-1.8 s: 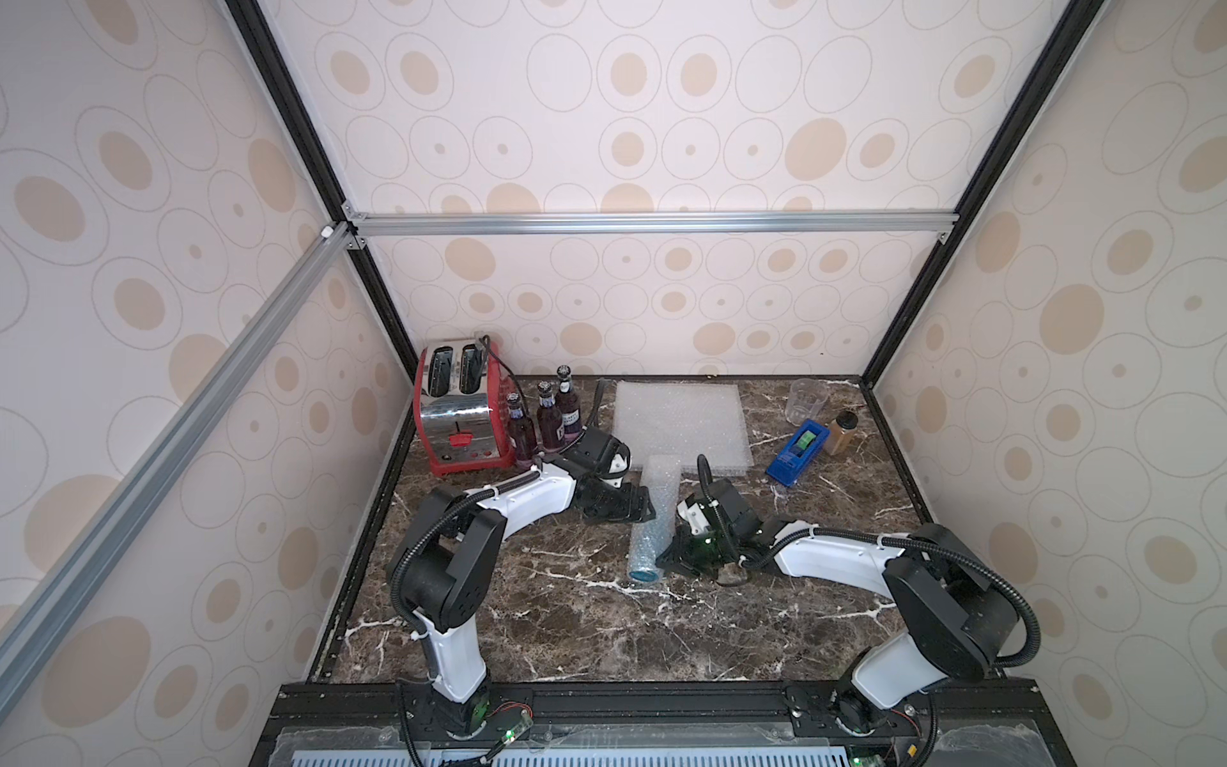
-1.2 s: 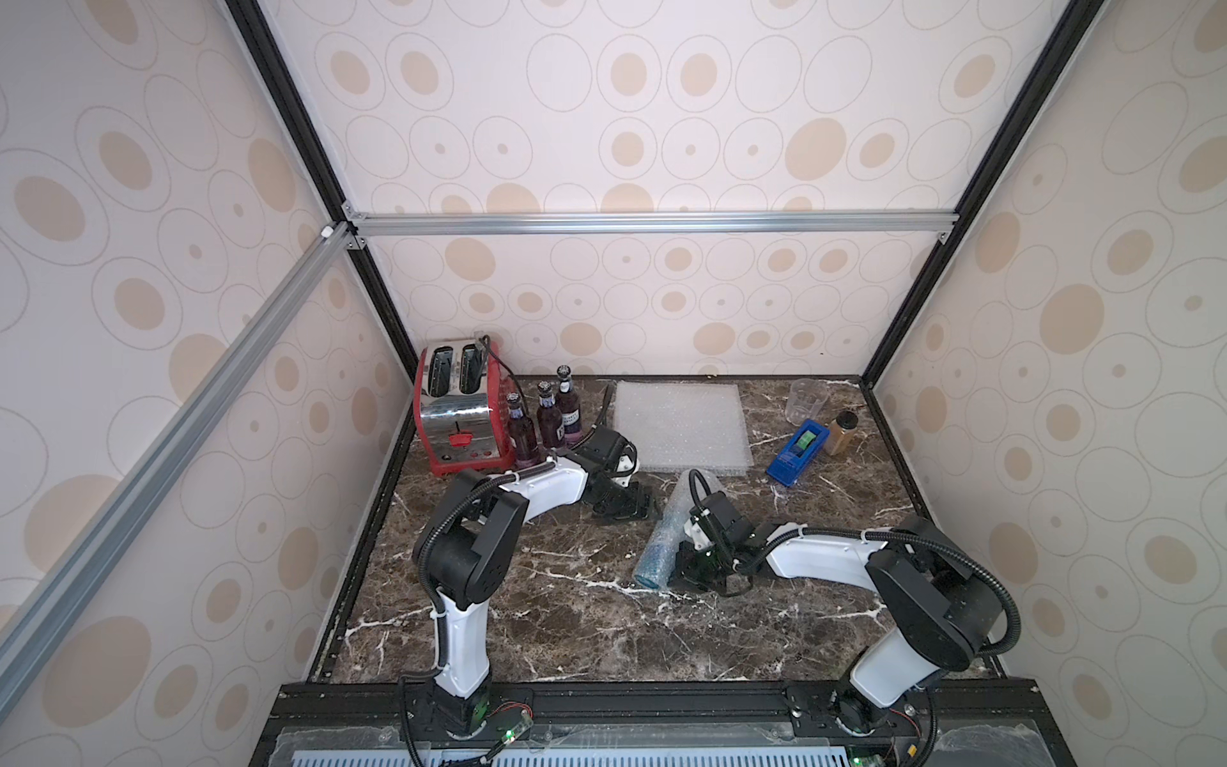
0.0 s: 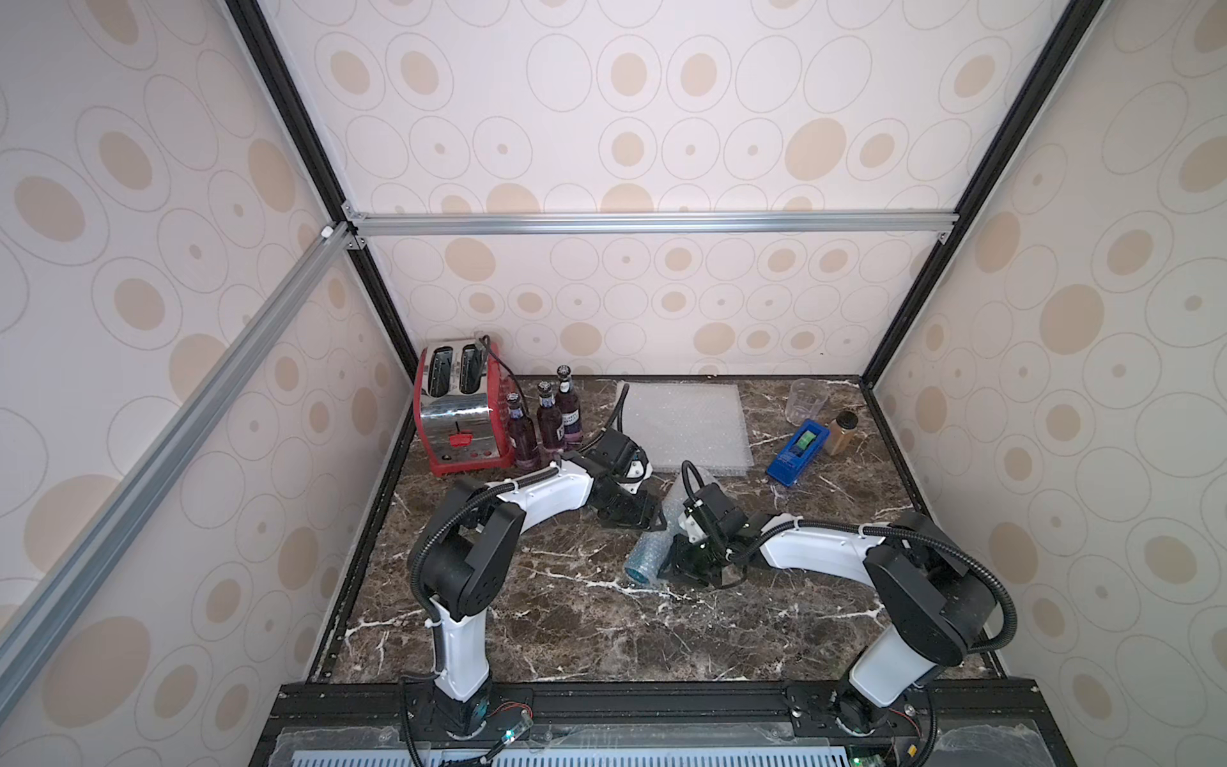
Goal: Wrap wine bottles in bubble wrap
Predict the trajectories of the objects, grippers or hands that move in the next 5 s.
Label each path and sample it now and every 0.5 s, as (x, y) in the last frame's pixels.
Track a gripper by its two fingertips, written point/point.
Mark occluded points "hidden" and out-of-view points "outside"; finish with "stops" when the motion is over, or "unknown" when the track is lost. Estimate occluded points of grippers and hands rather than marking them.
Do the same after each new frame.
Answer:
blue bottle in bubble wrap: (663, 531) (660, 525) (658, 525) (639, 523) (633, 522) stops
robot's left gripper: (632, 523)/(662, 525) (622, 516)/(652, 516) (618, 517)/(654, 517) (604, 524)/(642, 530) (605, 533)/(633, 538) (606, 522)/(621, 526) (613, 521)/(614, 522) (629, 538)/(631, 539) (629, 538)/(643, 545) stops
robot's right gripper: (658, 575)/(670, 580) (668, 540)/(687, 549) (667, 548)/(676, 553) (650, 528)/(659, 532) (649, 533)/(658, 538) (642, 527)/(651, 532) (638, 522)/(648, 527) (638, 523)/(647, 528) (642, 520)/(651, 525) (640, 510)/(648, 515) (642, 521)/(643, 522)

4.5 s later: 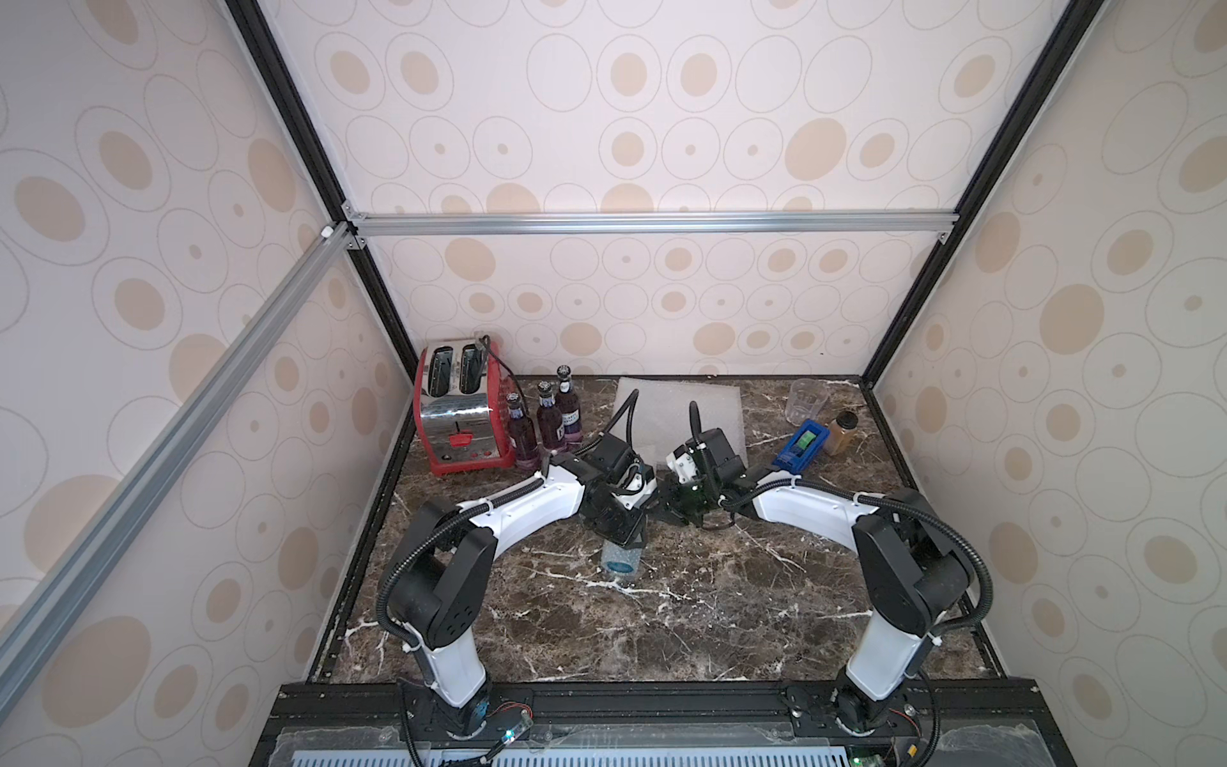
robot's left gripper: (630, 538)/(644, 544) (630, 537)/(644, 544) (613, 523)/(641, 531) (596, 524)/(632, 529) (603, 534)/(635, 538) stops
robot's right gripper: (640, 510)/(648, 515) (642, 521)/(643, 522) (640, 519)/(640, 520) (639, 520)/(640, 520) (637, 520)/(638, 520) (652, 504)/(665, 513) (784, 455)/(797, 470) (798, 465)/(805, 477) (795, 455)/(797, 462) stops

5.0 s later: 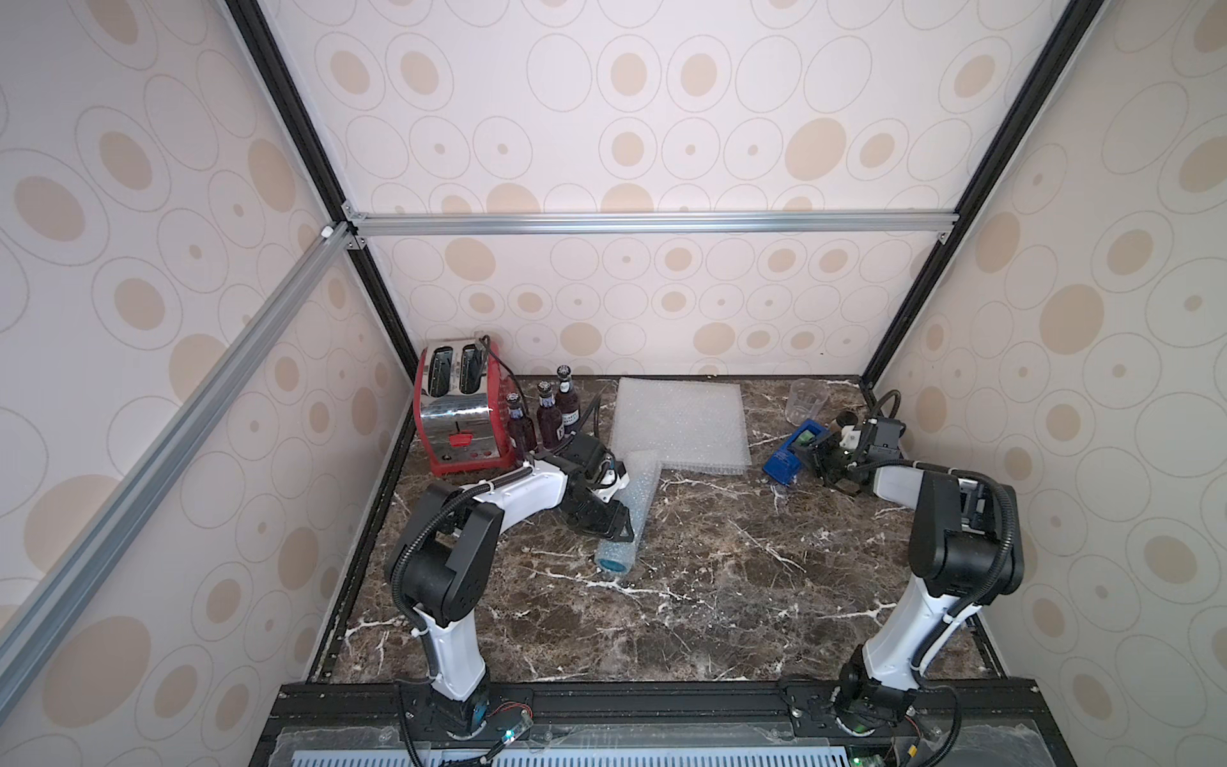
robot's right gripper: (794, 445)/(796, 453) (789, 445)/(790, 450) (789, 446)/(790, 448) (789, 444)/(789, 445) (790, 437)/(790, 438) (792, 428)/(792, 430) (791, 429)/(791, 430) (789, 422)/(789, 423) stops

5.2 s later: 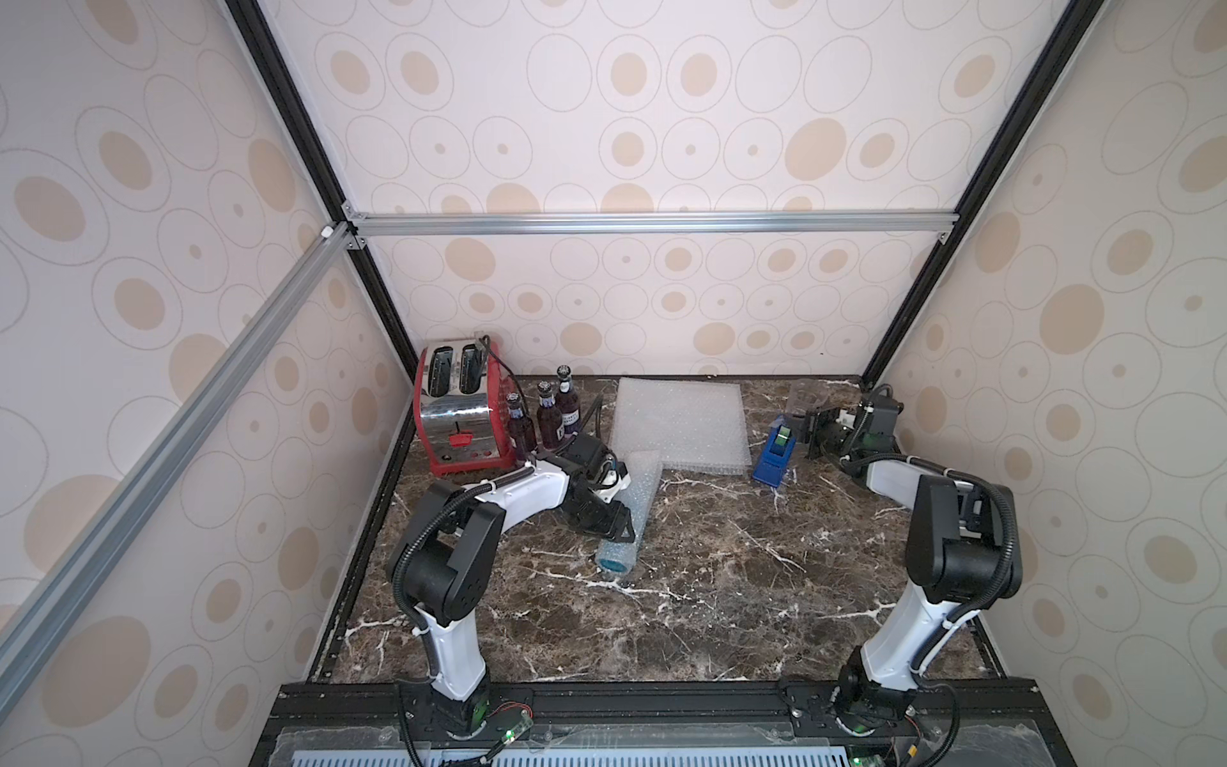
robot's right gripper: (783, 415)/(783, 416) (780, 411)/(780, 412) (765, 455)/(765, 457) (761, 484)/(762, 485) (763, 490)/(764, 491) (765, 493)/(765, 494) (764, 519)/(765, 520) (702, 510)/(703, 511) (656, 500)/(656, 501) (657, 476)/(656, 477) (649, 493)/(649, 494)

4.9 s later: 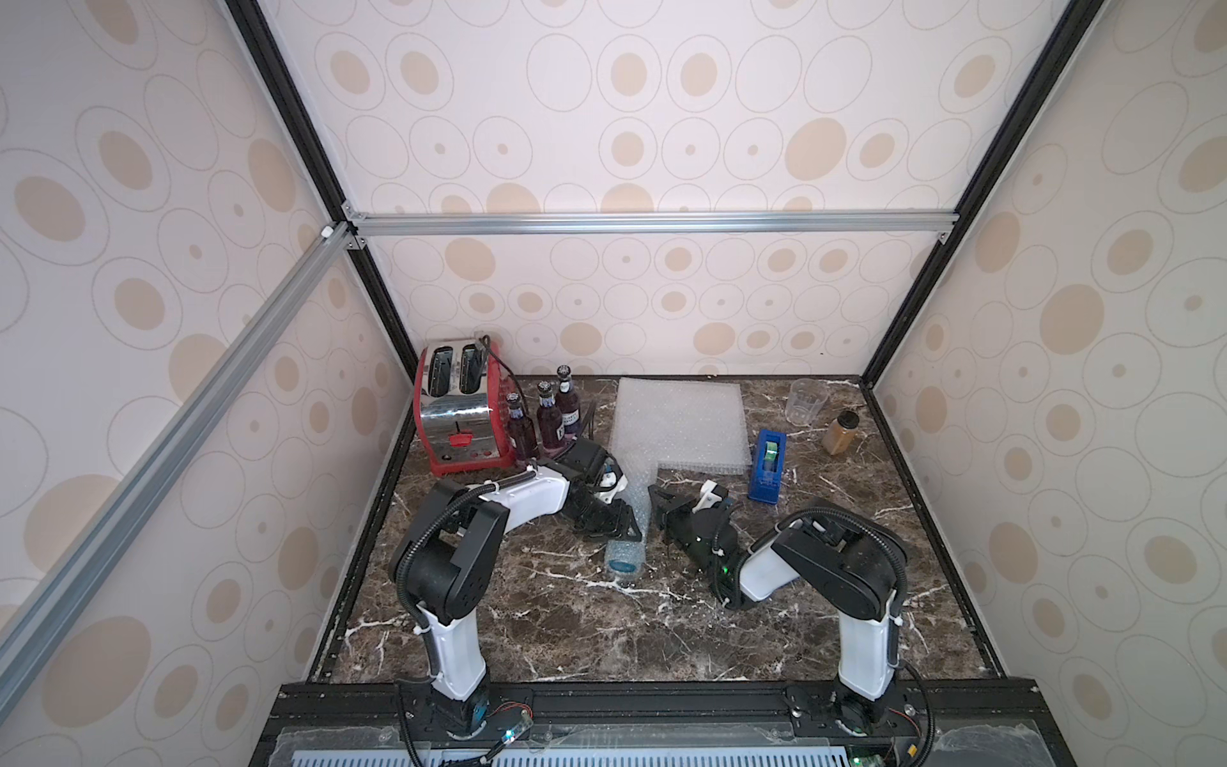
robot's right gripper: (649, 488)/(649, 489) (656, 507)/(656, 507) (652, 507)/(654, 515) (654, 508)/(656, 519) (666, 511)/(669, 517) (652, 514)/(661, 519) (653, 524)/(661, 528) (640, 506)/(647, 509) (637, 509)/(644, 513) (636, 507)/(643, 514) (654, 509)/(655, 509)

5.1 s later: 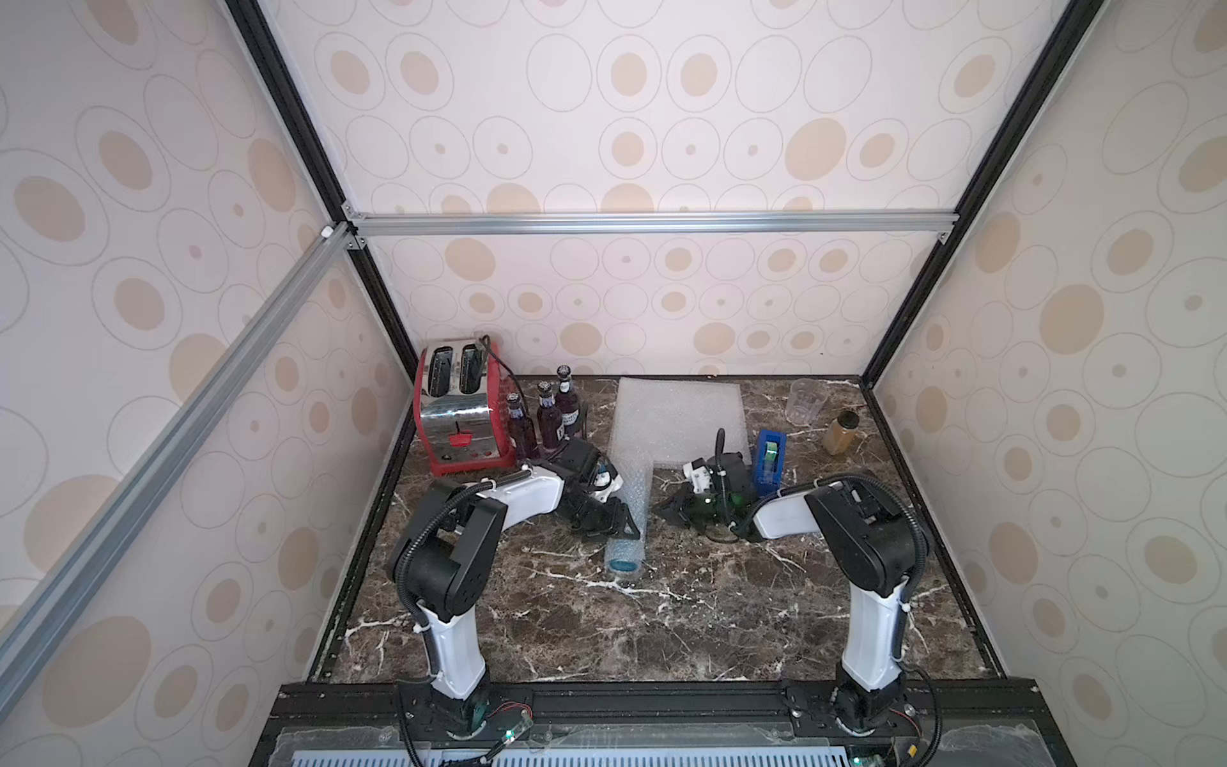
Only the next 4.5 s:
blue bottle in bubble wrap: (629, 518) (630, 518) (631, 518) (628, 518) (602, 535) (530, 545) (458, 554) (428, 558) stops
robot's left gripper: (617, 541)/(637, 538) (610, 541)/(642, 536) (606, 529)/(647, 524) (614, 530)/(640, 530) (589, 546)/(613, 553) (519, 529)/(543, 543) (422, 575)/(451, 584) (409, 584)/(439, 584) (399, 583)/(451, 584) (383, 538)/(440, 539)
robot's right gripper: (652, 511)/(652, 511) (646, 518)/(647, 519) (677, 506)/(686, 511) (692, 515)/(705, 520) (696, 506)/(710, 510) (708, 475)/(744, 478) (734, 453)/(779, 456) (730, 448)/(773, 452) (729, 450)/(770, 454) (722, 431)/(761, 433)

